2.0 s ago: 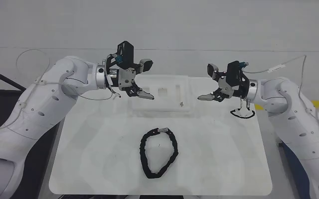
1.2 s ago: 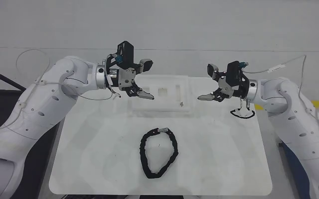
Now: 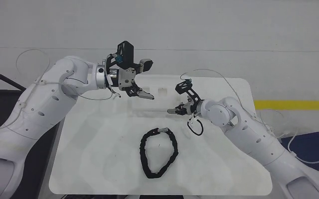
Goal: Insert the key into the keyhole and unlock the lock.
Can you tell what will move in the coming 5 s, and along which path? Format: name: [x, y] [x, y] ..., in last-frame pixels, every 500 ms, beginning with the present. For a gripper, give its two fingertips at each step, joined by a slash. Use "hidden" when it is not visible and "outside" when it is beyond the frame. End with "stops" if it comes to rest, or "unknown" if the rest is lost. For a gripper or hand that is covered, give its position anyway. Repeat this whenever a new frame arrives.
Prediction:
small silver key: hidden hidden hidden hidden hidden [178, 104] [178, 102] [183, 101] [200, 94] [209, 87] [211, 85]
robot's right gripper: [167, 112]/[187, 101] [166, 112]/[186, 101] [166, 110]/[187, 100] [166, 109]/[186, 101] [175, 106]/[183, 104] [180, 104]/[180, 104] [180, 100]/[180, 100] [184, 100]/[184, 100] [203, 94]/[203, 94] [215, 84]/[215, 84] [215, 84]/[215, 84]

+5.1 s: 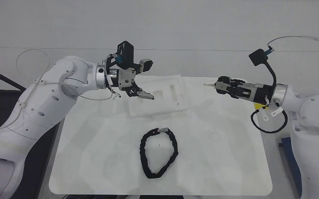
small silver key: [211, 85] [211, 85] [211, 85] [211, 85] [211, 85] [211, 85] [211, 85] [211, 85] [211, 85] [208, 89] [204, 96]
black chain lock: [159, 152] [159, 152] [159, 152] [159, 152] [159, 152] [159, 152] [159, 152] [159, 151] [160, 140] [164, 122] [168, 109]
robot's left gripper: [152, 63]/[153, 99] [157, 80]/[161, 115] [159, 108]/[160, 141] [159, 118]/[160, 148] [157, 118]/[159, 145] [160, 123]/[161, 139] [161, 126]/[162, 138] [163, 128]/[163, 129] [166, 120]/[166, 121] [169, 106]/[169, 107] [176, 99]/[176, 100]
robot's right gripper: [215, 84]/[215, 84] [215, 84]/[215, 84] [215, 84]/[215, 84] [215, 84]/[215, 84] [215, 84]/[215, 84] [215, 84]/[215, 84] [215, 84]/[215, 84] [215, 84]/[215, 84] [215, 84]/[215, 84] [214, 84]/[214, 84] [207, 95]/[208, 95]

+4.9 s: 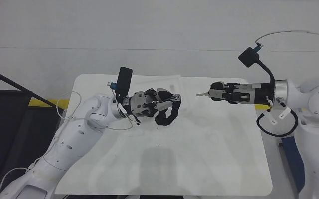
small silver key: [204, 94] [202, 103] [199, 112] [197, 120] [192, 126] [186, 131] [181, 136] [184, 131] [187, 126] [187, 121] [187, 119]
black chain lock: [167, 108] [168, 113] [168, 118] [168, 123] [170, 126] [171, 128] [172, 131] [172, 130] stops
robot's left gripper: [174, 98]/[174, 99] [178, 100]/[178, 102] [178, 109]/[178, 111] [177, 115]/[177, 116] [175, 118]/[175, 120] [180, 121]/[180, 123] [181, 126]/[181, 127] [182, 127]/[182, 129] [177, 124]/[177, 125] [177, 123]/[176, 124] [179, 122]/[179, 124]
robot's right gripper: [208, 93]/[208, 92] [208, 95]/[208, 95] [202, 105]/[202, 105] [200, 118]/[200, 118] [194, 136]/[194, 136] [185, 135]/[185, 134] [184, 132]/[184, 132] [181, 132]/[181, 132] [190, 123]/[190, 123] [190, 119]/[190, 119] [189, 116]/[189, 115]

